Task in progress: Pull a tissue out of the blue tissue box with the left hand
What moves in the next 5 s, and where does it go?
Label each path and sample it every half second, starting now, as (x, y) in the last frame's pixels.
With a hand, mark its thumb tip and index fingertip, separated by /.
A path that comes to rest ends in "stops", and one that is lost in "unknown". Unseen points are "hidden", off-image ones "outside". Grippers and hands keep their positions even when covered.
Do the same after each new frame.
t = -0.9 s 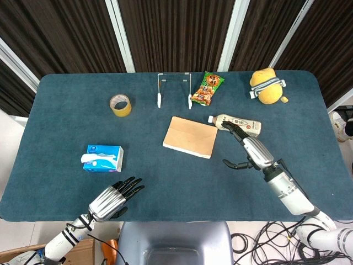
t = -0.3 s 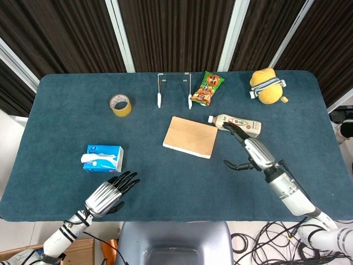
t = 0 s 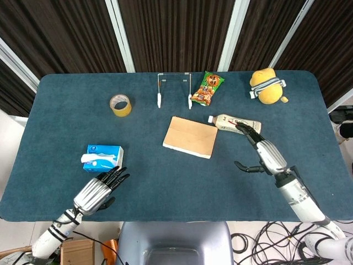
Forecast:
white tissue: (98, 158) (98, 158) (98, 158) (98, 158) (98, 157) (98, 156) (100, 155) (85, 149) (56, 148) (75, 164) (75, 164)
left hand: (114, 198)/(130, 175) (89, 178)/(99, 152) (92, 174)/(95, 155) (103, 168)/(106, 152) (104, 162)/(105, 150) (103, 159)/(103, 149) (103, 156)/(103, 147) (84, 146)/(83, 136) (55, 146)/(53, 134) (65, 162)/(68, 143) (74, 173)/(76, 142)
right hand: (234, 162)/(236, 126) (282, 184)/(295, 149) (288, 205)/(296, 170) (287, 211)/(291, 177) (286, 212)/(288, 178) (285, 213)/(286, 179) (285, 214)/(285, 179) (285, 214)/(284, 180) (284, 214)/(283, 181) (283, 216)/(281, 182) (283, 216)/(280, 183)

